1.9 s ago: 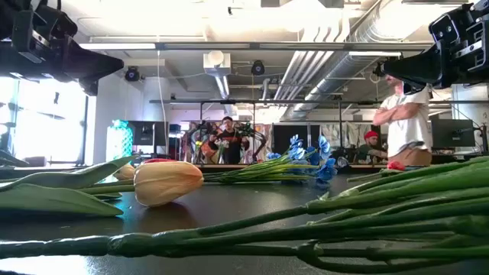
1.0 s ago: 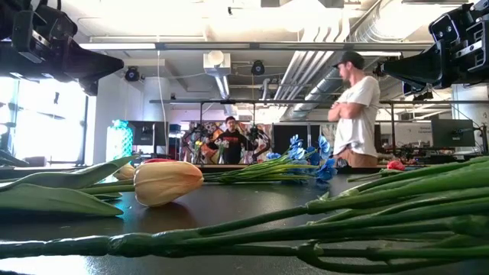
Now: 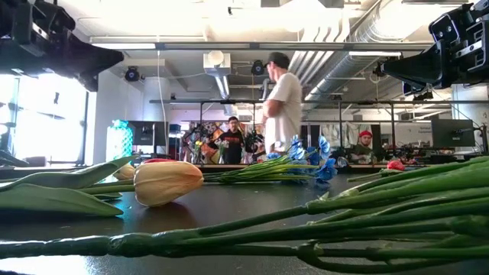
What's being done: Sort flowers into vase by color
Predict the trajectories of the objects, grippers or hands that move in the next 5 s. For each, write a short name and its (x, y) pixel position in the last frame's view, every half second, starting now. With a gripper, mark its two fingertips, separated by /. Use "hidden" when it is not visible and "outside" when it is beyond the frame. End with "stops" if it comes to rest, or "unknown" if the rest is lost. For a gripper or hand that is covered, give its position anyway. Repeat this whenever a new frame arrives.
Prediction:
small red flower: (381, 172) (381, 172) (381, 172) (381, 172) (381, 172) (381, 172) (381, 172) (381, 172) (379, 164) (365, 128) (374, 89)
left gripper: (124, 57)/(121, 56) (124, 54)/(121, 53) (125, 55)/(122, 54) (128, 67)/(125, 67) (132, 80)/(129, 79) (132, 83)/(129, 82) (132, 84)/(129, 83) (132, 84)/(129, 83) (132, 84)/(129, 83) (134, 83)/(131, 82) (138, 78)/(134, 77)
right gripper: (380, 67)/(384, 66) (381, 41)/(384, 41) (374, 48)/(379, 48) (373, 81)/(382, 84) (372, 114)/(385, 120) (374, 151)/(388, 155) (373, 169)/(385, 172) (377, 172)/(384, 177) (376, 168)/(379, 170) (363, 140)/(366, 141) outside

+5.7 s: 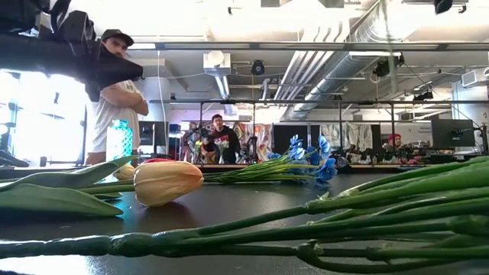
small red flower: (387, 34) (341, 15) hidden hidden hidden hidden hidden hidden hidden hidden hidden
left gripper: (143, 71)/(140, 70) (143, 73)/(140, 73) (145, 76)/(142, 75) (145, 76)/(142, 75) (145, 77)/(142, 76) (144, 78)/(141, 77) (144, 78)/(141, 77) (144, 78)/(141, 77) (143, 85)/(140, 84) (141, 96)/(138, 95) (138, 96)/(135, 96)

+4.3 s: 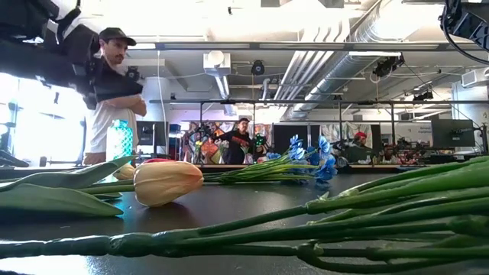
left gripper: (143, 89)/(140, 88) (139, 101)/(136, 100) (138, 91)/(135, 92) (144, 89)/(139, 90) (87, 132)/(89, 126) (19, 187)/(34, 173) (11, 194)/(37, 174) (14, 196)/(34, 183) (23, 195)/(31, 191) (63, 159)/(69, 155) (46, 175)/(57, 169)
right gripper: outside outside outside (302, 31)/(311, 35) (290, 76)/(299, 78) (289, 77)/(298, 79) (290, 77)/(299, 79) (292, 79)/(301, 81) (305, 82)/(313, 84) (319, 83)/(326, 84) (323, 83)/(330, 83)

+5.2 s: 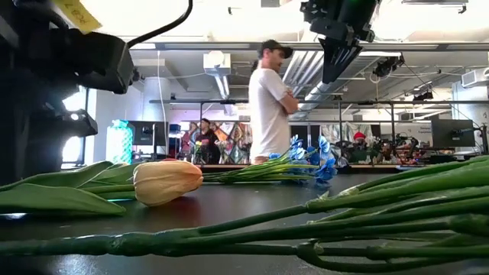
red tulip: (102, 179) (118, 177) (171, 95) (206, 41) (241, 24) (258, 27) hidden hidden hidden hidden hidden
left gripper: (23, 196)/(40, 187) (44, 187)/(47, 185) (144, 105)/(142, 103) (192, 57)/(189, 56) outside outside outside (269, 2)/(266, 2) (261, 33)/(259, 37) stops
right gripper: (322, 82)/(330, 82) (329, 78)/(336, 78) (346, 27)/(353, 34) (350, 4)/(357, 11) outside outside outside outside outside outside outside

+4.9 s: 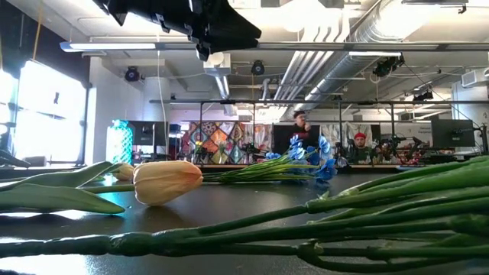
left gripper: (261, 34)/(258, 40) (263, 28)/(259, 36) (264, 27)/(260, 36) (264, 27)/(260, 36) (264, 27)/(260, 36) (263, 28)/(258, 39) (251, 57)/(247, 65) (202, 105)/(198, 111) (186, 113)/(181, 119) (202, 121)/(198, 125) (211, 101)/(206, 105)
right gripper: outside outside outside outside outside outside outside outside (361, 7)/(366, 11) (346, 40)/(354, 42) (337, 51)/(348, 53)

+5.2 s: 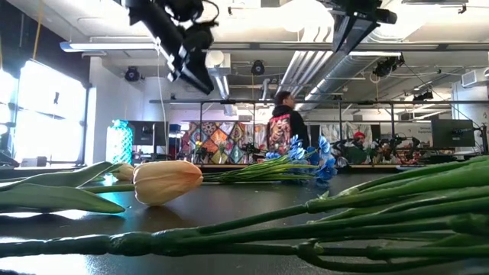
blue flower bunch: (266, 166) (266, 166) (266, 166) (266, 166) (267, 164) (273, 154) (274, 147) (268, 151) (260, 157) (254, 160) (254, 160)
left gripper: (213, 89)/(208, 94) (225, 136)/(215, 139) (226, 165)/(219, 165) (222, 173)/(217, 173) (218, 167)/(215, 167) (221, 137)/(219, 137) (224, 110)/(221, 110) (229, 77)/(226, 76) (234, 84)/(230, 83) (238, 121)/(231, 122) (231, 153)/(226, 154)
right gripper: (334, 52)/(346, 54) (319, 82)/(329, 88) (324, 88)/(338, 92) (324, 88)/(338, 92) (324, 88)/(338, 92) (324, 88)/(338, 92) (324, 86)/(337, 92) (320, 83)/(332, 89) (324, 81)/(335, 89) (335, 80)/(345, 91) (338, 82)/(353, 88)

